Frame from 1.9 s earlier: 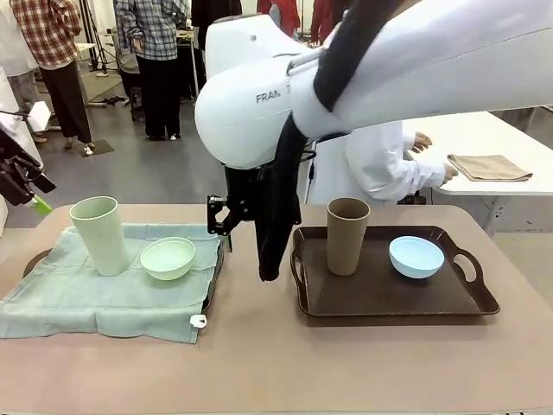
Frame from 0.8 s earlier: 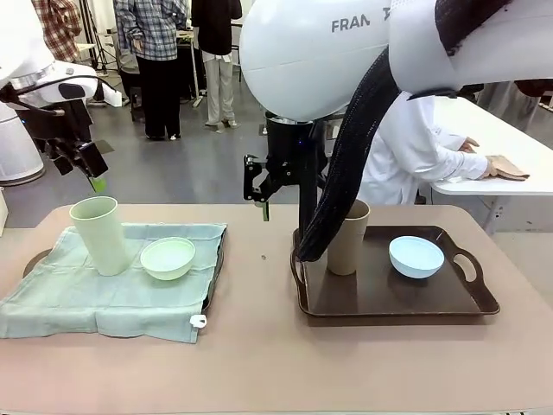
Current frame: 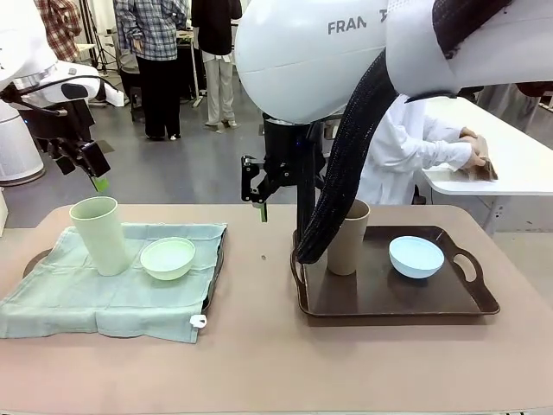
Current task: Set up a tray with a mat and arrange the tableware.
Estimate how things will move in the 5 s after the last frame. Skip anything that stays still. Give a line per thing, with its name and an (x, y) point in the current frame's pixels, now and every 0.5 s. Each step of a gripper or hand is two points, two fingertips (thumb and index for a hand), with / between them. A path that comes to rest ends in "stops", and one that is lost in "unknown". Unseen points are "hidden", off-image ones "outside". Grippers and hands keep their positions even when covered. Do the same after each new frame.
beige cloth mat: (473, 161) (474, 151) (436, 153) (396, 160) (365, 163) (353, 169) (366, 174) (377, 171) (380, 164) (375, 166) (363, 162)
hand on the left: (478, 150)/(486, 162) (468, 140)/(473, 151) (425, 141)/(426, 150) (377, 142)/(377, 150) (338, 143)/(336, 151) (324, 149)/(319, 156) (334, 154)/(329, 161) (341, 151)/(337, 159) (342, 143)/(338, 151) (336, 144)/(333, 152) (329, 136)/(326, 143)
hand on the right: (467, 138)/(478, 138) (470, 128)/(480, 129) outside (390, 135)/(395, 141) (380, 138)/(387, 144) (376, 149)/(384, 153) (393, 155)/(400, 159) (405, 150)/(413, 155) (408, 140)/(416, 145) (404, 142)/(412, 147) (392, 141)/(400, 146)
robot's left gripper: (99, 188)/(70, 173) (99, 188)/(69, 173) (95, 215)/(60, 205) (102, 222)/(63, 213) (90, 200)/(59, 203) (54, 177)/(38, 198) outside outside outside stops
robot's right gripper: (321, 213)/(265, 218) (321, 213)/(265, 218) (377, 219)/(319, 221) (429, 232)/(369, 233) (458, 231)/(407, 220) outside/(530, 199) outside outside outside outside outside

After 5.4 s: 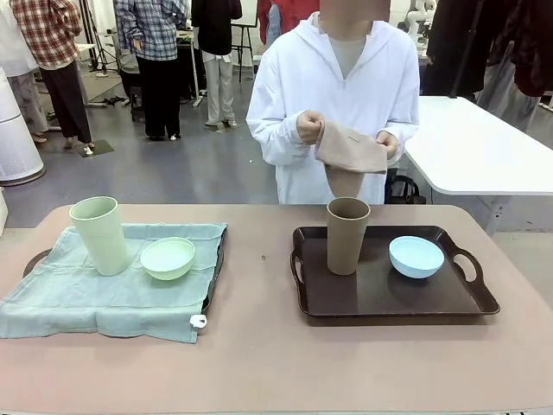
beige cloth mat: (350, 156) (342, 158) (338, 160) (331, 166) (338, 166) (335, 169) (334, 169) (329, 165) (346, 167) (360, 164) (354, 164)
hand on the left: (324, 120)/(321, 127) (328, 111)/(326, 117) (345, 113)/(341, 120) (358, 120)/(353, 125) (347, 123)/(342, 129) (346, 126)/(339, 134) (344, 127)/(337, 136) (349, 128)/(342, 136) (344, 140)/(335, 146) (310, 160)/(302, 165) (304, 164)/(296, 169)
hand on the right: (378, 141)/(385, 147) (372, 150)/(375, 163) (356, 122)/(355, 134) (359, 119)/(358, 131) (364, 121)/(362, 131) (357, 125)/(354, 135) (353, 127)/(350, 136) (351, 126)/(354, 136) (378, 123)/(379, 134) (412, 116)/(422, 121) (406, 102)/(414, 108)
robot's left gripper: outside outside outside (72, 137)/(58, 145) (151, 190)/(141, 174) (200, 219)/(191, 197) (211, 221)/(201, 200) (225, 222)/(217, 199) (287, 219)/(285, 193) (302, 226)/(304, 202) (305, 227)/(307, 203)
robot's right gripper: outside outside outside outside outside/(526, 227) (547, 270)/(483, 254) (531, 260)/(471, 245) (523, 254)/(464, 240) (498, 242)/(445, 234) (494, 246)/(442, 237) (495, 246)/(443, 237)

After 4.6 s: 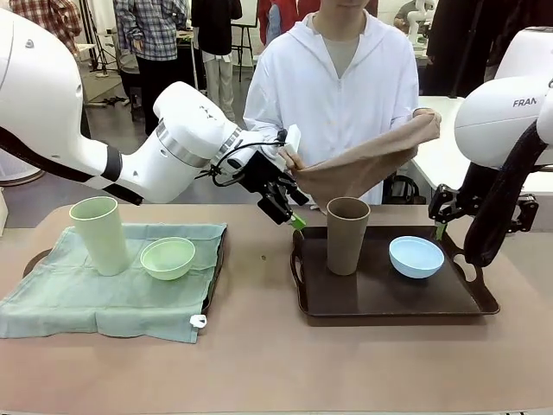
beige cloth mat: (363, 163) (352, 164) (357, 163) (363, 161) (358, 163) (350, 166) (349, 173) (352, 182) (354, 190) (356, 169) (359, 119)
hand on the left: (302, 164)/(295, 169) (305, 163)/(296, 169) (330, 141)/(323, 150) (355, 119)/(351, 131) (358, 119)/(353, 130) (355, 125)/(350, 133) (346, 136)/(340, 143) (331, 151)/(325, 157) (317, 166)/(311, 171) (286, 131)/(281, 137) (284, 54)/(276, 63)
hand on the right: (418, 114)/(431, 118) (404, 99)/(410, 105) (390, 103)/(395, 111) (377, 108)/(380, 117) (368, 115)/(370, 124) (360, 123)/(360, 132) (365, 134)/(364, 144) (379, 148)/(378, 158) (393, 162)/(392, 173) (433, 122)/(439, 121) (446, 51)/(449, 57)
robot's left gripper: (302, 226)/(304, 203) (305, 230)/(307, 206) (313, 235)/(315, 211) (318, 251)/(319, 228) (324, 249)/(324, 227) (326, 250)/(326, 228) (336, 253)/(337, 231) (342, 259)/(343, 240) (347, 255)/(347, 239) (347, 250)/(347, 244) (343, 248)/(343, 229)
robot's right gripper: (494, 246)/(442, 237) (493, 249)/(441, 240) (488, 261)/(441, 253) (471, 259)/(428, 252) (463, 256)/(422, 248) (458, 261)/(417, 254) (455, 261)/(415, 253) (440, 263)/(423, 259) (433, 263)/(432, 263) (433, 261)/(432, 261) (441, 253)/(439, 253)

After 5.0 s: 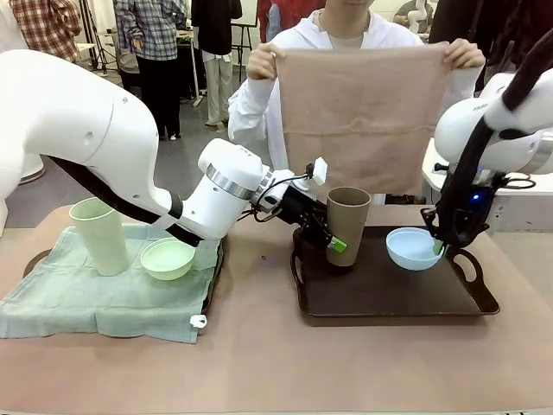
tall brown cup: (347, 227) (353, 195) (361, 181) (358, 185) (358, 185) (358, 185) (358, 185) (358, 185) (358, 185) (358, 186) (355, 194)
light blue bowl: (414, 248) (449, 220) (468, 204) (465, 208) (465, 208) (465, 208) (465, 208) (465, 208) (465, 208) (465, 208) (458, 213)
beige cloth mat: (359, 119) (367, 139) (380, 198) (388, 243) (387, 270) (389, 275) stops
hand on the left: (284, 54)/(276, 63) (290, 91)/(283, 101) (294, 181)/(290, 191) (304, 227)/(305, 244) (312, 250)/(304, 280) (287, 229)/(280, 246) (293, 216)/(287, 228) outside outside outside outside
hand on the right: (446, 51)/(449, 57) (458, 81)/(461, 89) (466, 170)/(469, 181) (496, 235)/(495, 250) (484, 265)/(503, 280) (452, 224)/(462, 233) (429, 213)/(435, 221) outside outside outside outside
robot's left gripper: (343, 248)/(343, 229) (349, 218)/(348, 197) (355, 210)/(353, 186) (353, 213)/(351, 189) (353, 212)/(352, 188) (353, 212)/(352, 188) (353, 212)/(352, 188) (353, 212)/(352, 188) (353, 212)/(352, 188) (353, 212)/(352, 188) (351, 218)/(350, 195)
robot's right gripper: (441, 253)/(439, 253) (480, 224)/(478, 224) (497, 211)/(494, 211) (495, 214)/(492, 214) (495, 214)/(492, 214) (495, 214)/(492, 214) (495, 214)/(492, 214) (495, 214)/(492, 214) (495, 214)/(492, 214) (495, 214)/(492, 214) (488, 216)/(486, 215)

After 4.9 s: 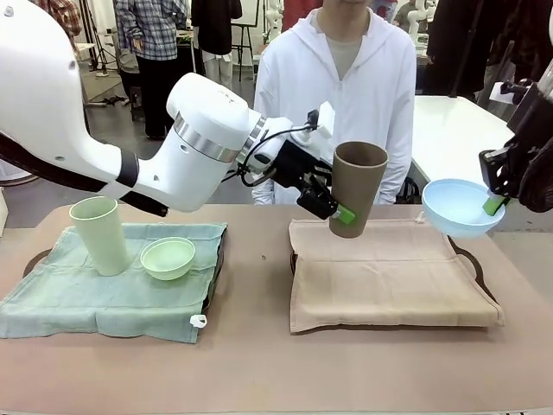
tall brown cup: (357, 189) (348, 212) (344, 227) (346, 232) (347, 239) stops
light blue bowl: (463, 207) (436, 237) (418, 256) (419, 258) (416, 261) (413, 265) stops
robot's left gripper: (352, 215)/(351, 191) (343, 233)/(344, 210) (345, 253)/(345, 232) (344, 255)/(345, 234) (343, 262)/(345, 241) (341, 262)/(343, 239) (337, 264)/(338, 239) (317, 264)/(319, 241) (273, 236)/(265, 218) (219, 211)/(194, 196) (210, 210)/(180, 194)
robot's right gripper: (493, 214)/(491, 213) (460, 241)/(458, 241) (442, 265)/(440, 265) (444, 264)/(442, 264) (440, 266)/(438, 266) (450, 270)/(421, 267) (449, 269)/(424, 266) (473, 258)/(437, 253) (504, 249)/(464, 245) (520, 243)/(477, 239) (520, 241)/(477, 237)

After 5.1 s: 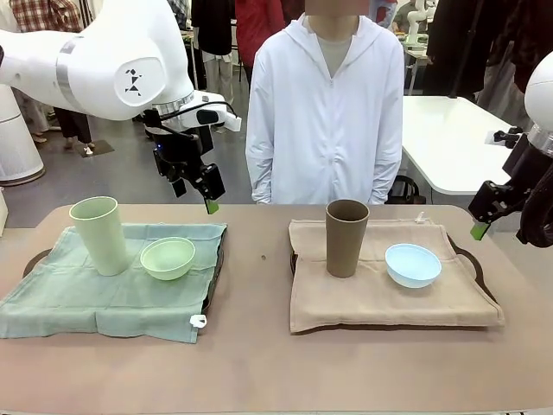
robot's left gripper: (211, 210)/(181, 195) (212, 210)/(182, 195) (211, 210)/(182, 195) (147, 195)/(117, 188) (62, 168)/(42, 177) (19, 164)/(21, 186) (15, 160)/(25, 186) (10, 162)/(16, 191) (10, 162)/(16, 191) outside outside
robot's right gripper: (520, 241)/(477, 237) (520, 241)/(477, 237) (520, 241)/(477, 237) (544, 238)/(499, 231) outside/(538, 231) outside outside outside outside outside outside

